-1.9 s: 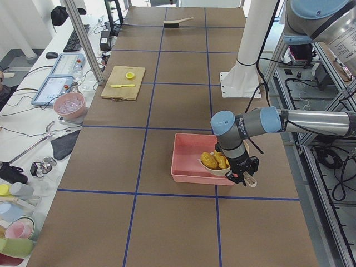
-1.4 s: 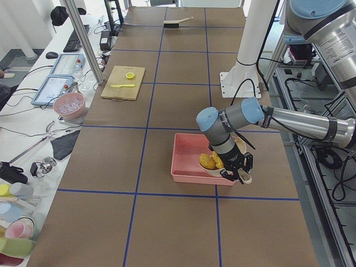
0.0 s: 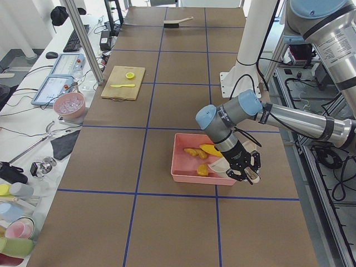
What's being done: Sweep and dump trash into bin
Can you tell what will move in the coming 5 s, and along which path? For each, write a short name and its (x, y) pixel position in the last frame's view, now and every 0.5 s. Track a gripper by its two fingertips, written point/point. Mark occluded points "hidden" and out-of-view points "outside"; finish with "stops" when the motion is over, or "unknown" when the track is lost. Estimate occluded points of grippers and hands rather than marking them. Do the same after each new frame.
beige dustpan: (234, 162) (239, 163) (239, 164) (230, 164) (214, 164) (195, 164) (175, 165) (158, 163) (142, 160) (126, 156) (130, 136)
robot's left gripper: (252, 183)/(258, 179) (260, 187)/(267, 183) (261, 185)/(268, 180) (260, 181)/(266, 175) (245, 179)/(250, 173) (220, 179)/(225, 172) (207, 179)/(211, 172) (193, 181)/(197, 174) (176, 188)/(179, 181) (157, 176)/(161, 170) (148, 152)/(153, 148)

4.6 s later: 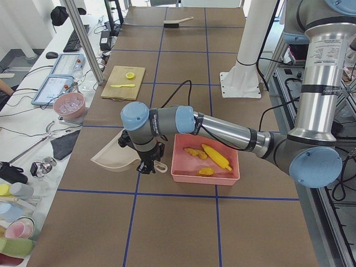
beige dustpan: (121, 155) (133, 128) (146, 103) (159, 96) (166, 93) (166, 95) (167, 96) stops
robot's left gripper: (153, 171)/(158, 165) (148, 144)/(153, 140) (155, 121)/(160, 119) (165, 110)/(169, 109) (167, 111)/(172, 111) (164, 113)/(168, 113) (164, 112)/(169, 112) (166, 111)/(171, 111) (163, 109)/(175, 109) (158, 107)/(172, 106) (141, 111)/(156, 108)

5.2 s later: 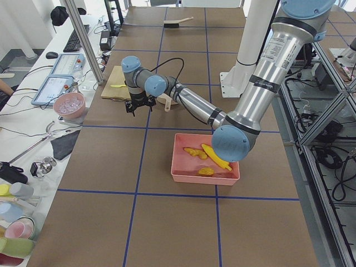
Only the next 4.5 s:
robot's left gripper: (135, 115)/(151, 111) (127, 142)/(141, 130) (143, 185)/(152, 166) (159, 212)/(164, 190) (151, 205)/(154, 184) (149, 199)/(151, 178) (150, 202)/(152, 182) stops

